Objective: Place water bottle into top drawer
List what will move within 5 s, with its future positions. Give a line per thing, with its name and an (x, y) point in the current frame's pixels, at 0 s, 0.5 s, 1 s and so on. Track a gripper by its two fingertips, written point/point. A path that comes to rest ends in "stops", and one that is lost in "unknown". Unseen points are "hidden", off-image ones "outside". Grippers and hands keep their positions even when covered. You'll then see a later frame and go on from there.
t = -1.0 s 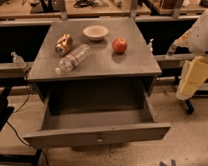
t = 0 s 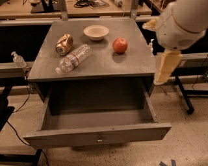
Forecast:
clear plastic water bottle: (74, 59) (74, 59) (74, 59) (74, 59) (74, 59) (74, 59) (74, 59) (75, 55) (75, 52) (86, 54) (97, 57)
robot gripper with yellow fingers: (158, 83)/(143, 26) (134, 73)/(110, 23) (98, 71)/(66, 35) (94, 69)/(63, 38) (89, 68)/(61, 41) (89, 67)/(62, 43) (89, 67)/(64, 44) (88, 61)/(70, 43) (86, 54)/(75, 41) (97, 58)/(87, 44) (108, 62)/(98, 47)

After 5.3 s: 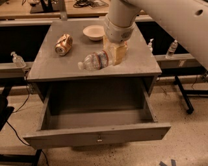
clear plastic water bottle: (104, 59) (101, 75) (98, 91) (96, 103) (95, 107) (94, 110) (95, 114) (95, 115) (95, 115) (101, 113) (110, 119)
robot gripper with yellow fingers: (115, 64)/(106, 50) (111, 82)/(104, 68) (107, 100)/(103, 87) (104, 113)/(101, 100) (102, 117)/(100, 104) (100, 120)/(99, 107) (101, 123)/(100, 111) (102, 123)/(102, 111) (102, 123)/(102, 111) (107, 121)/(106, 108) (110, 125)/(110, 102)

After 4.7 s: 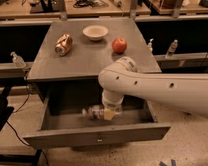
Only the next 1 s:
clear plastic water bottle: (103, 112) (110, 119) (110, 119)
robot gripper with yellow fingers: (108, 120)/(108, 106) (111, 125)/(112, 101) (116, 126)/(120, 98)

